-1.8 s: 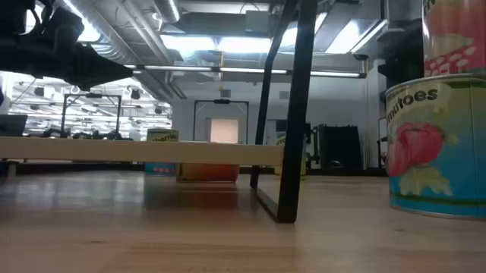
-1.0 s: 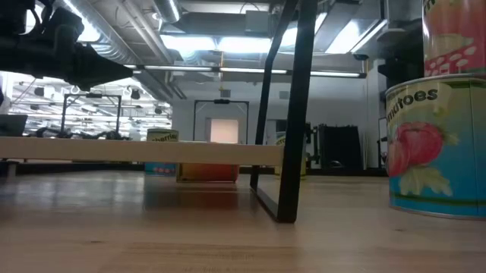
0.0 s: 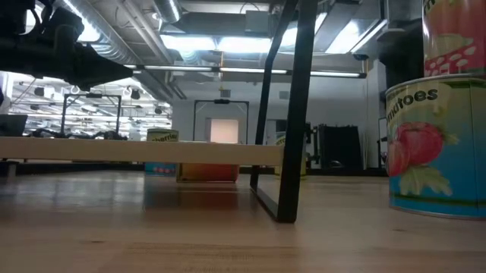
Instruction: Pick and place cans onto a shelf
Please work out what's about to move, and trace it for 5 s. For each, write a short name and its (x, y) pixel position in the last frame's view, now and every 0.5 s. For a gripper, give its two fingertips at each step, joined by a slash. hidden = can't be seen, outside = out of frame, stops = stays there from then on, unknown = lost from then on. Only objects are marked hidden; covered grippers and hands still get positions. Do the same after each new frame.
right gripper: (377, 52)/(378, 55) (383, 26)/(383, 30) (386, 7)/(386, 9) (383, 7)/(382, 9) (381, 16)/(377, 22) (411, 7)/(391, 21) (450, 0)/(412, 17) (471, 0)/(424, 15) (475, 0)/(426, 15) (477, 0)/(428, 15) (479, 0)/(430, 15)

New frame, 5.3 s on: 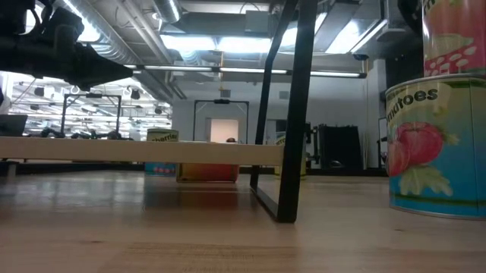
corn can: (457, 35) (457, 35) (457, 35) (455, 35) (454, 35) (442, 15) hidden hidden hidden (176, 15) (182, 63)
right gripper: (480, 0)/(431, 14) (479, 0)/(431, 14) (477, 0)/(430, 12) (474, 0)/(429, 8) (471, 0)/(429, 5) outside outside outside outside (173, 4)/(184, 6) (170, 28)/(181, 39)

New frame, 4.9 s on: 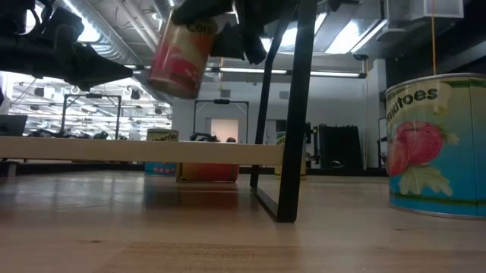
corn can: (183, 55) (177, 98) (178, 100) (180, 102) stops
left gripper: (133, 72)/(131, 74) (133, 72)/(131, 74) (133, 72)/(131, 74) (133, 72)/(131, 74) (133, 72)/(131, 74) (132, 56)/(130, 59) (130, 40)/(129, 44) (146, 25)/(144, 28) (166, 9)/(164, 12) (199, 9)/(196, 12) (201, 41)/(198, 43)
right gripper: (172, 19)/(183, 30) (163, 64)/(175, 72) (162, 64)/(176, 73) (162, 64)/(177, 73) (162, 64)/(178, 74) outside outside outside (321, 55)/(327, 68) stops

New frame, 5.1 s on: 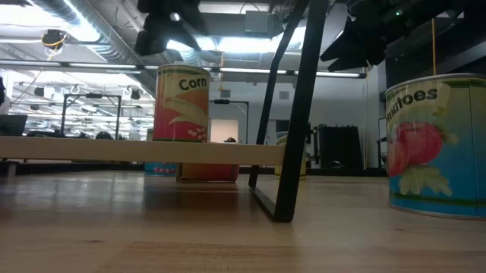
corn can: (181, 104) (182, 104) (183, 103) (184, 103) (189, 101) (204, 99) (221, 99) (222, 99) (217, 99) (214, 99) (213, 100)
left gripper: (200, 49)/(197, 50) (189, 63)/(186, 64) (178, 77)/(175, 78) (175, 84)/(171, 86) (182, 81)/(178, 83) (192, 80)/(188, 82) (200, 82)/(196, 83) (200, 81)/(196, 82) (199, 77)/(195, 79) (204, 73)/(200, 75) (209, 69)/(205, 71)
right gripper: (320, 58)/(328, 69) (321, 58)/(328, 69) (321, 58)/(328, 69) (321, 58)/(328, 69) (321, 58)/(328, 69) (321, 58)/(328, 69) (320, 60)/(327, 70) (317, 64)/(325, 73) (315, 66)/(324, 75) (312, 66)/(324, 74) (309, 64)/(325, 72)

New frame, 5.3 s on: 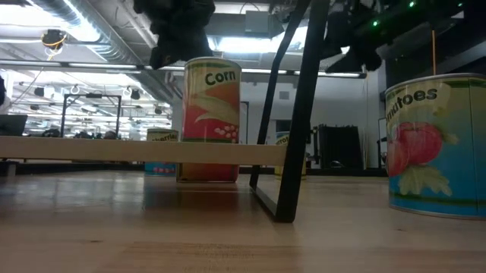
carrots can: (291, 155) (291, 155) (291, 155) (291, 155) (291, 155) (293, 155) (294, 155) (294, 155) (283, 131) (270, 101) (261, 83)
left gripper: (213, 67)/(209, 68) (213, 67)/(209, 69) (213, 67)/(209, 69) (213, 67)/(209, 69) (213, 67)/(209, 69) (213, 67)/(209, 69) (213, 67)/(209, 69) (213, 67)/(209, 69) (210, 62)/(206, 63) (207, 54)/(203, 56) (205, 50)/(201, 52)
right gripper: (307, 64)/(325, 71) (301, 106)/(315, 115) (295, 130)/(306, 136) (292, 135)/(304, 139) (291, 137)/(302, 141) (292, 137)/(300, 140) (292, 136)/(300, 139) (293, 136)/(299, 139) (285, 111)/(291, 115) (275, 79)/(281, 84) (269, 61)/(275, 66)

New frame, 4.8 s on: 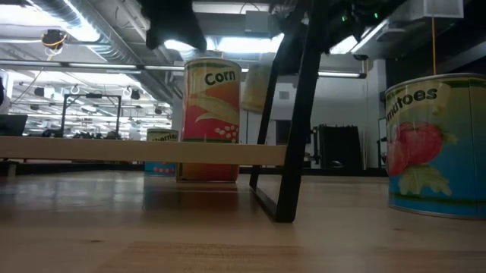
carrots can: (261, 83) hidden hidden (181, 13) (179, 36) (190, 46) (184, 54) (178, 63) (175, 68) (174, 72) (174, 72)
right gripper: (269, 61)/(275, 66) outside outside outside (187, 0)/(200, 0) (188, 0)/(202, 0) (181, 0)/(196, 6) (173, 0)/(189, 11) (169, 0)/(188, 15) (166, 0)/(191, 23) (166, 0)/(191, 23)

